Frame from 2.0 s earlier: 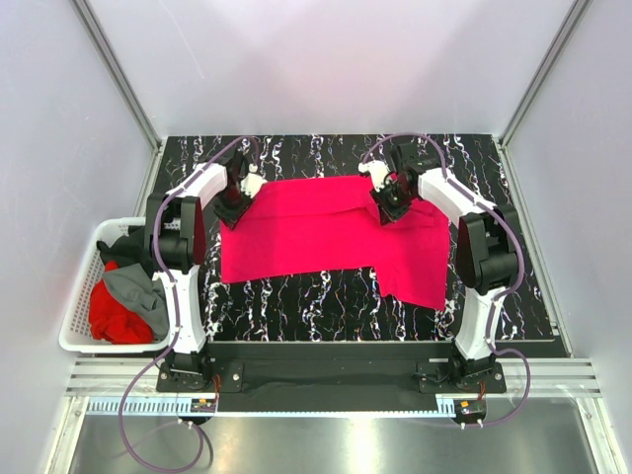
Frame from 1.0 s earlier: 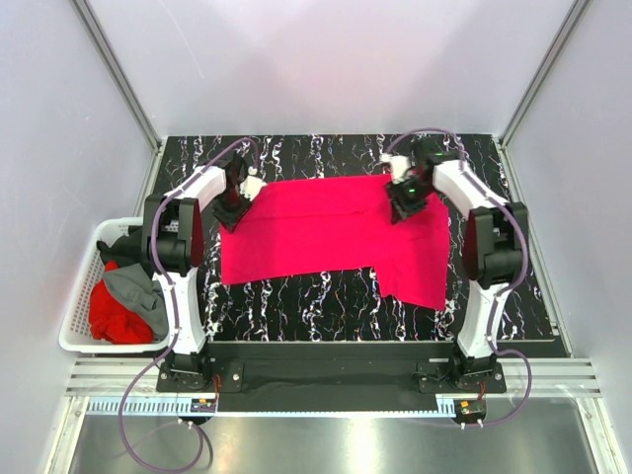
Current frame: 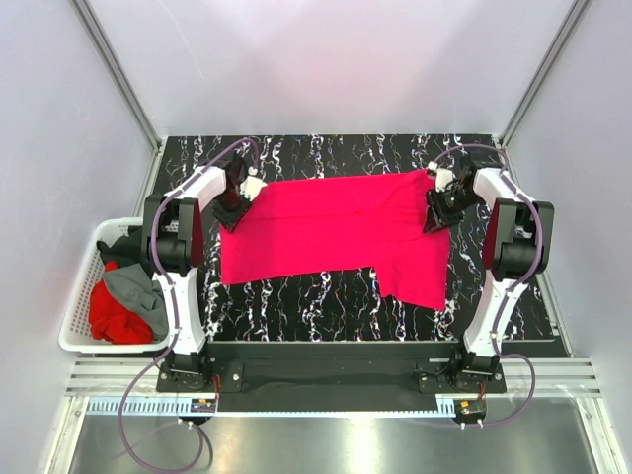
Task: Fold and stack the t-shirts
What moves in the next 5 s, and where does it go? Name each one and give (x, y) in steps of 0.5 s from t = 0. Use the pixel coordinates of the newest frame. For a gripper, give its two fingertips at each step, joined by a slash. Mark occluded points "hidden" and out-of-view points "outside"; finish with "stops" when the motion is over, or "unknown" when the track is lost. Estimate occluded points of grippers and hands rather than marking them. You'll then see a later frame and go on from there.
left gripper: (222, 224)/(232, 232) (222, 224)/(232, 232) (222, 224)/(232, 232) (222, 224)/(232, 232) (222, 224)/(232, 232) (221, 225)/(231, 233) (223, 225)/(234, 234) (224, 237)/(236, 248) (220, 246)/(232, 258) (211, 263)/(221, 276) (209, 270)/(218, 284)
right gripper: (425, 233)/(436, 229) (422, 237)/(433, 234) (423, 236)/(428, 235) (422, 239)/(427, 238) (422, 241)/(426, 240) (424, 244)/(430, 241) (431, 263)/(439, 270) (437, 294)/(442, 307) (436, 299)/(441, 310) (435, 292)/(443, 302) (436, 289)/(444, 298)

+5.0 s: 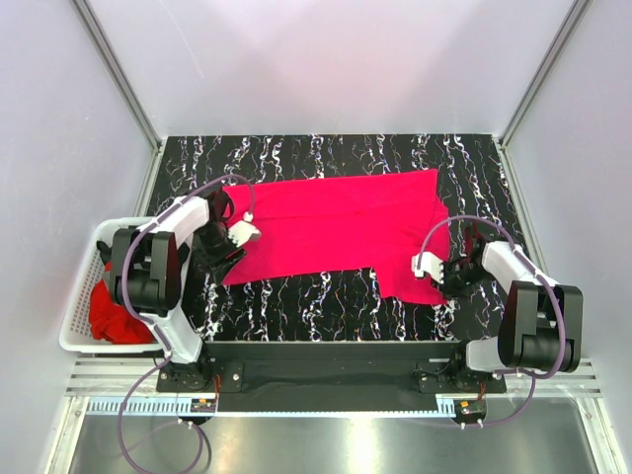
bright pink t-shirt: (342, 231) (342, 231) (342, 231) (342, 230) (341, 223) (337, 214) (337, 209) stops
left gripper: (209, 271)/(218, 284) (217, 275)/(227, 287) (222, 278)/(227, 284) (226, 271)/(229, 274) (224, 251)/(227, 254) (217, 235)/(220, 238) (219, 219)/(222, 221) (218, 215)/(222, 217) (210, 210)/(217, 215) (218, 219)/(226, 225) (229, 230)/(239, 237)
right gripper: (436, 288)/(444, 298) (437, 289)/(445, 298) (439, 292)/(445, 298) (442, 278)/(445, 282) (443, 236)/(447, 240) (441, 198)/(445, 202) (437, 177)/(441, 179) (427, 170)/(431, 172) (421, 173)/(430, 175) (410, 192)/(422, 193) (401, 217)/(414, 214)

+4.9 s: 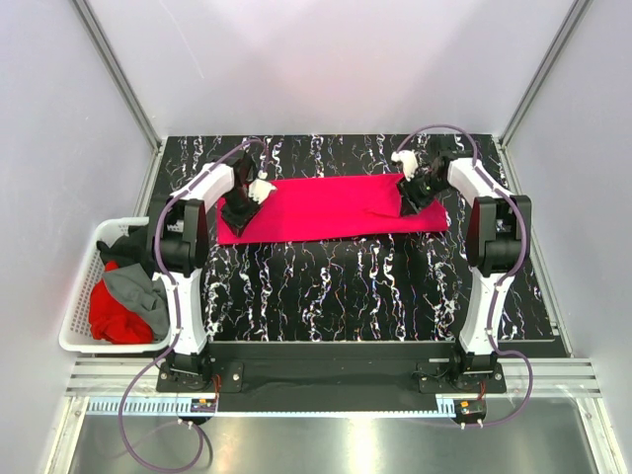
right gripper: (401, 216)/(414, 213) (401, 223)/(414, 219) (394, 222)/(407, 218) (393, 219)/(402, 216) (393, 216)/(400, 214) (394, 218)/(399, 216) (394, 214)/(398, 213) (385, 206)/(391, 205) (385, 207)/(394, 205) (391, 216)/(402, 214) (393, 222)/(403, 218)

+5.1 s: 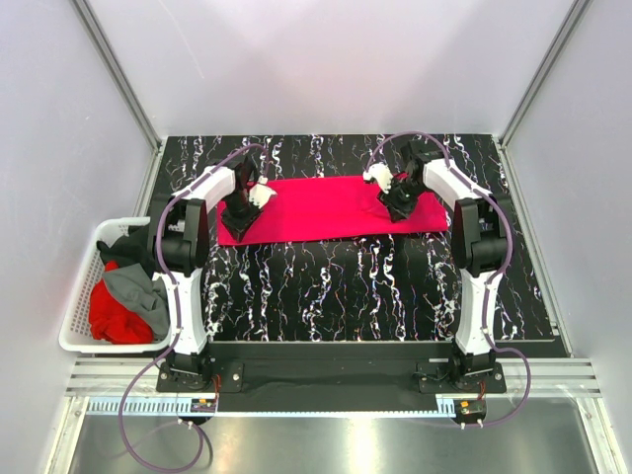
bright pink t-shirt: (333, 208) (333, 208) (333, 208) (333, 208) (333, 208) (333, 208) (333, 208) (335, 222) (337, 232) (338, 239) (343, 247)
left gripper: (229, 234)/(239, 242) (229, 234)/(239, 242) (229, 234)/(239, 242) (229, 234)/(239, 242) (223, 238)/(233, 247) (220, 237)/(228, 246) (219, 235)/(225, 242) (252, 262)/(257, 267) (287, 289)/(291, 293) (320, 310)/(324, 314) (348, 322)/(352, 326)
right gripper: (393, 222)/(403, 218) (394, 216)/(399, 214) (390, 197)/(395, 196) (368, 189)/(375, 188) (369, 194)/(380, 195) (372, 200)/(383, 201) (374, 207)/(385, 207) (385, 209)/(394, 207) (388, 202)/(395, 200) (373, 185)/(380, 182) (373, 182)/(381, 179)

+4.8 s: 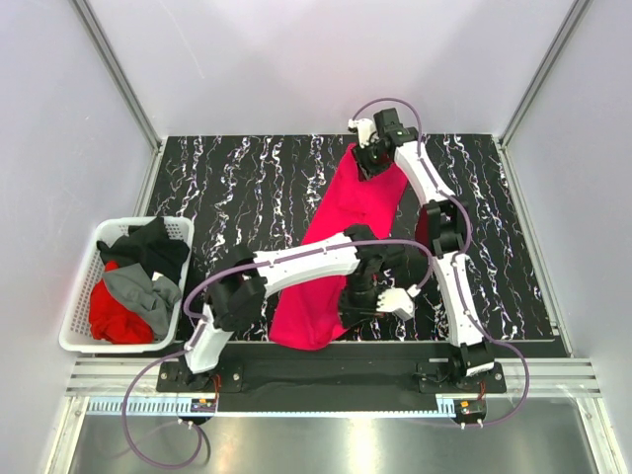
bright pink t-shirt: (342, 247) (345, 248) (342, 247) (344, 242) (347, 237) (350, 232) stops
left gripper: (342, 324)/(346, 328) (361, 318)/(366, 323) (362, 320)/(367, 325) (346, 300)/(354, 305) (322, 271)/(335, 277) (299, 243)/(316, 249) (285, 285)/(305, 283) (287, 309)/(306, 299) (293, 315)/(309, 306) (298, 318)/(310, 311) (303, 320)/(309, 316)
right gripper: (360, 181)/(367, 178) (401, 184)/(410, 181) (387, 200)/(397, 198) (386, 204)/(397, 203) (388, 217)/(402, 218) (389, 230)/(407, 232) (391, 293)/(404, 300) (394, 308)/(405, 315) (393, 313)/(404, 322) (389, 316)/(400, 320) (389, 318)/(395, 319)

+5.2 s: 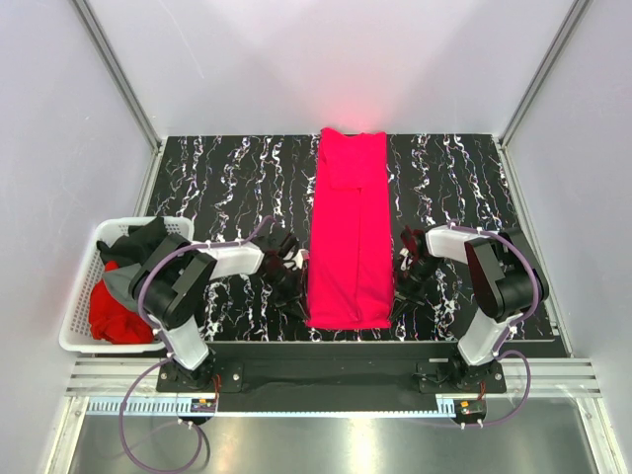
bright pink t-shirt: (351, 232) (350, 225) (351, 207) (351, 200) (351, 197) (351, 197) (351, 197) (351, 197) (351, 197) (351, 198) (351, 203)
left gripper: (305, 320)/(309, 318) (297, 294)/(301, 292) (303, 254)/(307, 252) (308, 222)/(312, 221) (308, 208)/(317, 208) (297, 239)/(312, 240) (301, 254)/(317, 250) (306, 255)/(318, 250) (310, 259)/(315, 257) (309, 239)/(312, 237) (307, 245)/(311, 243)
right gripper: (389, 319)/(393, 319) (390, 312)/(394, 312) (390, 265)/(394, 265) (387, 231)/(391, 231) (384, 209)/(391, 211) (387, 254)/(397, 259) (385, 255)/(394, 262) (385, 256)/(392, 261) (385, 255)/(389, 257) (389, 247)/(392, 249) (392, 245)/(396, 248)

